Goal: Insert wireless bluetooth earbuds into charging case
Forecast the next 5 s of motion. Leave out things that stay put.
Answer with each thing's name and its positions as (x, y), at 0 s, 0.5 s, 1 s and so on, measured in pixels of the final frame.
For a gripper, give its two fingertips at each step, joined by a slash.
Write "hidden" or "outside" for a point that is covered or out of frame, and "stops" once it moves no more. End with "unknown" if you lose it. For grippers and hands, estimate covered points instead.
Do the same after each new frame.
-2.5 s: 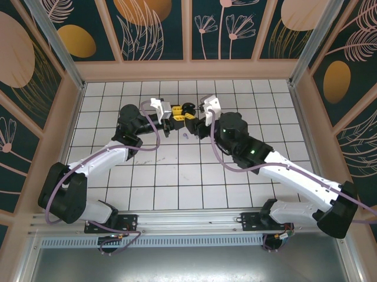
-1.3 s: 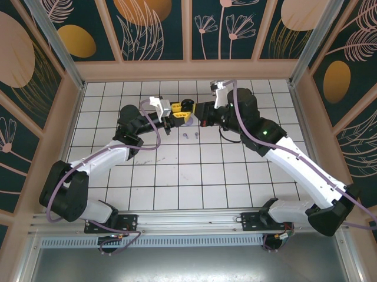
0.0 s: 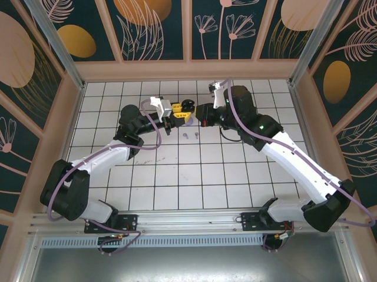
black round charging case: (188, 106) (189, 110) (191, 113) (187, 114) (179, 119) (170, 130) (164, 139) stops
purple round charging case: (188, 120) (188, 120) (188, 120) (188, 120) (188, 120) (188, 120) (188, 120) (188, 120) (188, 120) (188, 120) (188, 105)
robot's left gripper: (189, 108)/(190, 112) (190, 110)/(191, 114) (191, 114)/(192, 118) (191, 110)/(193, 114) (172, 131)/(174, 131) (164, 140)/(167, 139) (151, 134)/(161, 130) (135, 105)/(152, 101) (127, 98)/(145, 94) (136, 100)/(151, 96) (165, 107)/(174, 109)
robot's right gripper: (195, 108)/(196, 108) (204, 89)/(205, 89) (190, 96)/(190, 96) (201, 104)/(201, 104) (209, 114)/(216, 115) (200, 118)/(212, 120) (185, 111)/(200, 112) (182, 119)/(197, 118) (184, 119)/(193, 119) (186, 117)/(192, 117) (189, 86)/(196, 90)

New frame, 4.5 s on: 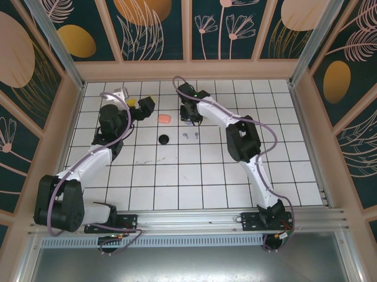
purple round charging case: (188, 120) (188, 105) hidden hidden hidden hidden (181, 100) (189, 103) stops
robot's left gripper: (135, 99)/(151, 96) (165, 107)/(174, 109) (174, 105)/(178, 107) (178, 103)/(181, 106) (179, 103)/(182, 104) (180, 102)/(181, 103) (181, 102)/(181, 103) (188, 105)/(189, 106) stops
robot's right gripper: (186, 117)/(192, 117) (189, 86)/(196, 90) (181, 95)/(187, 100) (179, 96)/(185, 101) (178, 97)/(184, 102) (177, 96)/(183, 101) (183, 82)/(195, 92) (203, 102)/(215, 100) (194, 106)/(204, 102) (193, 107)/(202, 103) (204, 110)/(211, 108)

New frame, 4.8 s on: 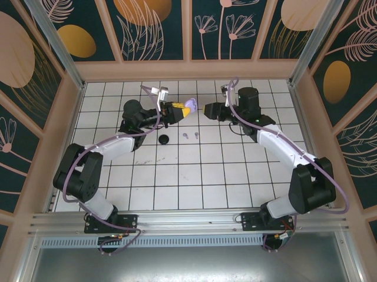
purple round charging case: (190, 105) (190, 104) (190, 104) (190, 104) (189, 104) (192, 101) (197, 101) (197, 108) (193, 113) (190, 112) (189, 109)
robot's left gripper: (189, 107)/(190, 108) (189, 106)/(189, 107) (189, 106)/(189, 107) (189, 107)/(189, 108) (189, 106)/(189, 108) (187, 103)/(190, 108) (182, 93)/(188, 101) (189, 107)/(192, 114) (189, 114)/(190, 121) stops
robot's right gripper: (203, 107)/(211, 106) (201, 109)/(206, 107) (198, 106)/(202, 104) (194, 105)/(197, 103) (195, 103)/(195, 103) (197, 100)/(197, 100) (206, 99)/(206, 99) (205, 108)/(205, 107) (198, 110)/(198, 110) (195, 110)/(195, 110) (194, 108)/(195, 108)

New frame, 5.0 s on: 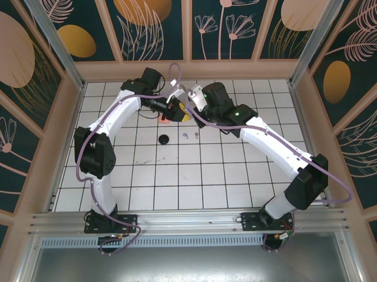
purple round charging case: (189, 109) (179, 106) (162, 96) (149, 88) (148, 88) (147, 88) (147, 88) (148, 88) (149, 92) (155, 102) (162, 105)
robot's left gripper: (190, 116)/(190, 118) (186, 116)/(186, 118) (160, 94)/(163, 97) (152, 89)/(155, 91) (151, 89)/(154, 91) (151, 89)/(154, 91) (151, 89)/(154, 91) (151, 89)/(154, 91) (152, 89)/(155, 92) (155, 103)/(158, 106) (170, 108)/(172, 112)
robot's right gripper: (194, 108)/(195, 108) (196, 105)/(203, 100) (194, 126)/(203, 123) (182, 132)/(190, 128) (183, 137)/(190, 133) (182, 134)/(188, 131) (182, 134)/(187, 132) (183, 134)/(186, 132) (184, 128)/(186, 127) (184, 98)/(186, 97) (179, 88)/(181, 87)

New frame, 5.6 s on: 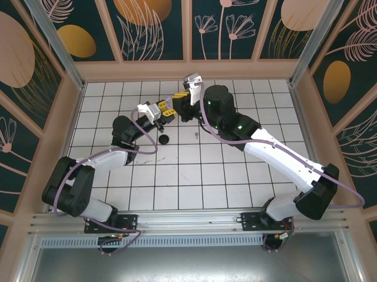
purple round charging case: (171, 102) (171, 103) (171, 103) (171, 103) (172, 103) (173, 102) (171, 101) (168, 100) (165, 99) stops
robot's left gripper: (175, 102)/(177, 106) (176, 103)/(178, 107) (175, 103)/(178, 107) (176, 103)/(178, 107) (176, 105)/(179, 109) (177, 104)/(179, 107) (174, 99)/(177, 103) (171, 99)/(174, 102) (168, 99)/(171, 103) stops
robot's right gripper: (172, 96)/(175, 95) (170, 97)/(172, 95) (170, 97)/(172, 95) (171, 97)/(173, 96) (171, 100)/(173, 98) (169, 103)/(172, 101) (171, 97)/(184, 90) (198, 107)/(210, 107) (196, 130)/(205, 130) (193, 132)/(200, 131) (194, 133)/(199, 133)

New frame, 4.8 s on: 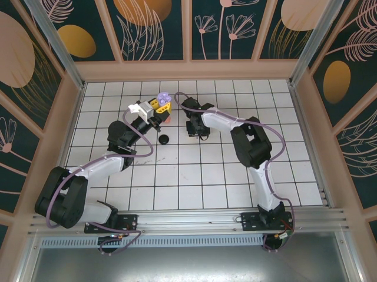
purple round charging case: (164, 98) (165, 99) (165, 101) (167, 101) (170, 101) (171, 101) (171, 101) (170, 100) (173, 100) (177, 100) (181, 102)
purple earbud: (162, 99) (163, 100) (163, 101) (165, 102) (168, 102) (169, 101) (169, 101) (169, 100) (171, 100) (175, 100) (177, 100)
purple earbud: (197, 135) hidden hidden hidden hidden hidden hidden hidden hidden hidden (180, 103)
robot's left gripper: (166, 99)/(170, 102) (166, 99)/(170, 102) (166, 100)/(170, 103) (170, 104)/(173, 108) (175, 102)/(177, 106) (175, 101)/(178, 105) (175, 101)/(178, 105) (175, 100)/(178, 104) (175, 100)/(178, 104) (176, 100)/(179, 104) (184, 103)/(186, 107)
robot's right gripper: (193, 133)/(199, 132) (194, 133)/(199, 132) (197, 130)/(199, 129) (197, 89)/(200, 89) (179, 83)/(182, 83) (176, 89)/(179, 88) (175, 91)/(178, 90) (174, 92)/(177, 92) (171, 96)/(178, 95) (180, 77)/(193, 75) (178, 87)/(179, 86)

